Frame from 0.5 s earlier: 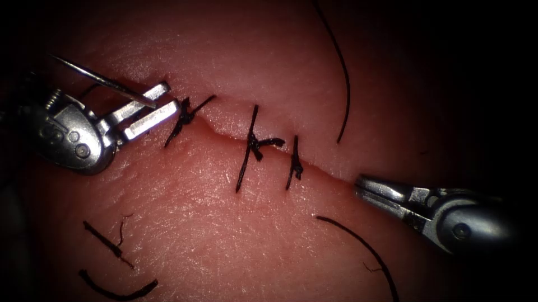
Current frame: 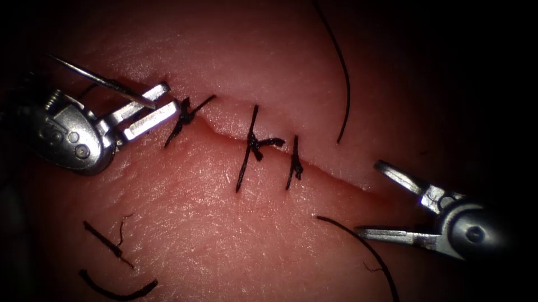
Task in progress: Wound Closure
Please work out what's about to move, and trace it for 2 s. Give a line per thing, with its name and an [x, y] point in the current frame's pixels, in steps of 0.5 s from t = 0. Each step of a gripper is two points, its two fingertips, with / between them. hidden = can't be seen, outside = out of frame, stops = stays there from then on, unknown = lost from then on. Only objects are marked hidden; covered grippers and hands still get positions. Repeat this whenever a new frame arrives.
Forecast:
curved suture needle: [103, 81] [103, 83] [99, 84] [94, 84] [92, 85]
long black suture thread: [356, 236] [356, 236] [342, 241] [327, 247] [318, 250]
left gripper: [166, 87]/[177, 106] [165, 89]/[176, 107] [161, 89]/[172, 107] [157, 89]/[168, 107] [155, 89]/[166, 107]
right gripper: [377, 164]/[356, 232] [376, 178]/[355, 245] [349, 206]/[335, 252] [321, 235]/[315, 260] [305, 252]/[303, 264]

